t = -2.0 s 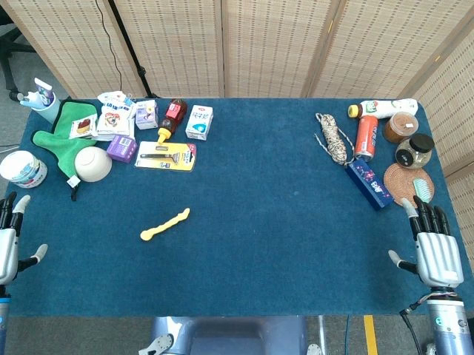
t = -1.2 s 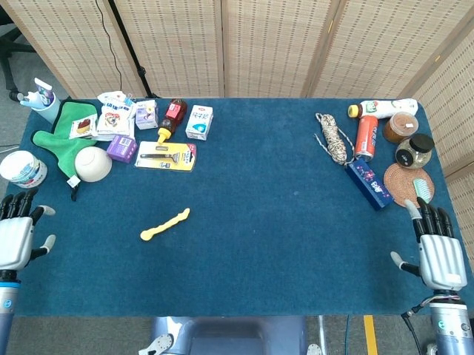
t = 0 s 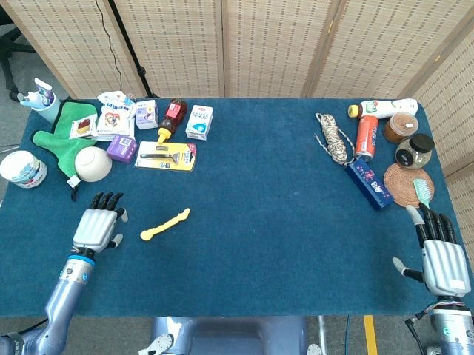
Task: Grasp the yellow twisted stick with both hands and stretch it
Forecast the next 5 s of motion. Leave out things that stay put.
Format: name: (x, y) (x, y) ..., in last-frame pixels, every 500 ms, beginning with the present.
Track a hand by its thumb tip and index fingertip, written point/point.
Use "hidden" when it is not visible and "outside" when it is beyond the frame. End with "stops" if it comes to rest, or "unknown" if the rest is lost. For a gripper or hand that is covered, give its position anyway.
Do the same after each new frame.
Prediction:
left robot hand: (121, 236)/(125, 220) (139, 238)/(144, 223) (147, 239)/(152, 225) (150, 239)/(154, 225) (145, 231)/(147, 217) (145, 232)/(150, 220) (147, 230)/(151, 220) stops
right robot hand: (394, 259)/(409, 207) (397, 261)/(411, 209) (398, 263)/(413, 210) (398, 266)/(413, 212) (398, 266)/(414, 212) (398, 266)/(414, 212) (400, 266)/(416, 212) stops

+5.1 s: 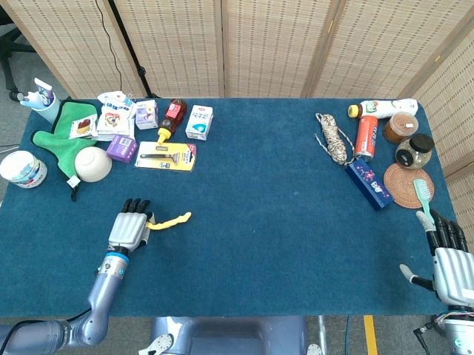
yellow twisted stick: (169, 223) (167, 223) (161, 215) (162, 201) (179, 200) (197, 206) (208, 209) (220, 213) (229, 218) (232, 221) (230, 222)
left robot hand: (149, 228)/(152, 223) (147, 228)/(150, 222) (140, 214)/(144, 208) (142, 196)/(147, 191) (160, 192)/(165, 187) (179, 194)/(186, 189) (192, 196)/(199, 192) (206, 201)/(213, 196) (216, 205)/(223, 200) (221, 208)/(228, 204) (220, 210)/(226, 206)
right robot hand: (401, 266)/(418, 212) (400, 265)/(417, 212) (394, 262)/(409, 208) (376, 255)/(382, 208) (343, 252)/(342, 213) (311, 252)/(306, 217) (288, 252)/(282, 220) (268, 251)/(261, 222) (250, 250)/(242, 221) (242, 246)/(238, 222) (240, 244)/(236, 226)

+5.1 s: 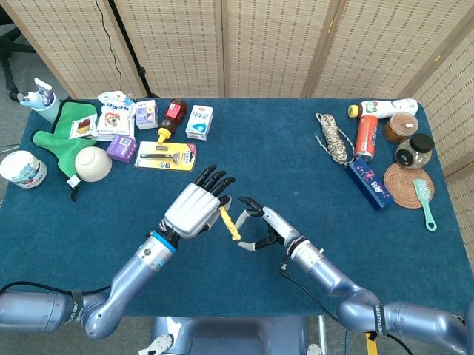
yellow twisted stick: (229, 223) (230, 222) (230, 222) (230, 222) (232, 221) (232, 220) (232, 218) (234, 217) (236, 217) stops
left robot hand: (220, 210)/(226, 206) (220, 209)/(227, 205) (221, 209)/(228, 205) (223, 209)/(230, 205) (225, 208)/(232, 204) (226, 207)/(232, 203) (226, 205)/(232, 200) (228, 204)/(234, 200) (230, 204)/(236, 200) stops
right robot hand: (239, 244)/(236, 227) (238, 241)/(236, 227) (237, 240)/(237, 229) (237, 240)/(236, 227) (237, 240)/(236, 225) (238, 239)/(237, 225) (239, 237)/(238, 228) stops

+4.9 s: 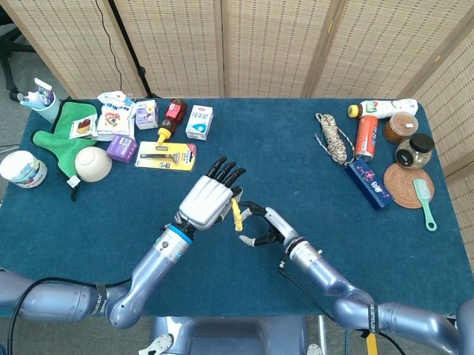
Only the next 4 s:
yellow twisted stick: (237, 214) (236, 215) (236, 216) (236, 216) (236, 216) (234, 215) (230, 213) (223, 206) (210, 197)
left robot hand: (232, 202)/(238, 197) (230, 202)/(236, 197) (230, 203)/(236, 198) (230, 202)/(235, 197) (229, 202)/(235, 197) (225, 198)/(231, 193) (219, 191)/(225, 186) (206, 177)/(212, 172) (182, 158)/(188, 154)
right robot hand: (241, 237)/(240, 220) (241, 234)/(241, 225) (242, 234)/(242, 227) (243, 233)/(243, 228) (244, 233)/(244, 229) (244, 236)/(245, 231) (243, 239)/(244, 234) (245, 241)/(247, 237) (249, 241)/(250, 236)

